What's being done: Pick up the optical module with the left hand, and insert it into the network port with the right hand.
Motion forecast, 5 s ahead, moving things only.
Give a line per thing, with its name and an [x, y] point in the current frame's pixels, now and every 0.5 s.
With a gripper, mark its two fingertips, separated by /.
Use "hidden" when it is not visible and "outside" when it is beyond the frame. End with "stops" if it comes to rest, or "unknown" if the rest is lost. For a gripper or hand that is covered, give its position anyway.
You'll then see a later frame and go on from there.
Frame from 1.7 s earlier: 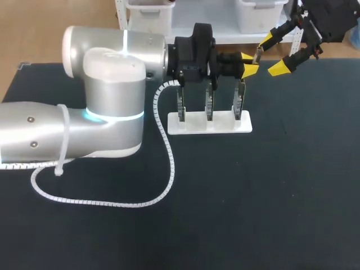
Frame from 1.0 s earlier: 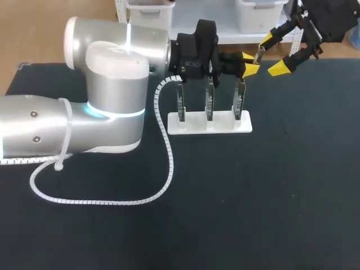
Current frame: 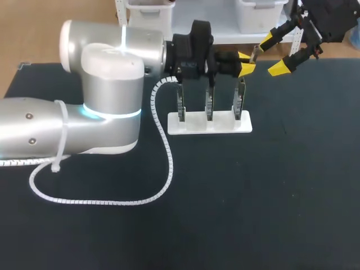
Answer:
robot's left gripper: [251, 63]/[252, 67] [252, 61]/[253, 65] [252, 61]/[253, 65] [252, 61]/[253, 65] [252, 61]/[253, 65] [252, 61]/[253, 65] [252, 61]/[253, 65] [250, 56]/[254, 70] [249, 50]/[256, 77] [248, 50]/[255, 77] [236, 47]/[242, 73]
robot's right gripper: [270, 71]/[261, 49] [270, 71]/[261, 49] [270, 69]/[262, 46] [265, 64]/[256, 38] [258, 66]/[249, 40] [256, 60]/[250, 43] [253, 53]/[252, 49] stops

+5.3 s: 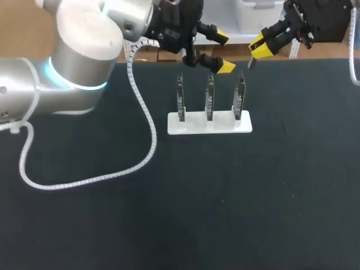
small silver optical module: [254, 57] [253, 59] [253, 61] [252, 70] [250, 69] [248, 69] [246, 70] [245, 71] stops
robot's left gripper: [227, 41]/[232, 67] [219, 42]/[223, 67] stops
robot's right gripper: [253, 53]/[252, 49] [253, 53]/[252, 49] [254, 59]/[252, 55] [250, 68]/[249, 65] [249, 66]/[247, 63] [246, 66]/[244, 63] [244, 67]/[242, 64] stops

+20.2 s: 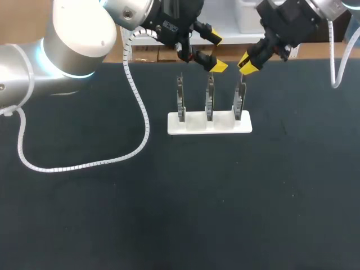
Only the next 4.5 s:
small silver optical module: [242, 75] [242, 77] [241, 81] [241, 81] [241, 80] [241, 80] [241, 82] [241, 84] stops
robot's right gripper: [242, 71]/[241, 67] [243, 73]/[241, 69] [241, 77]/[240, 74] [244, 75]/[237, 55] [246, 67]/[241, 52] [244, 65]/[244, 64] [243, 68]/[243, 68] [240, 70]/[240, 70] [240, 74]/[240, 74] [240, 66]/[240, 66]

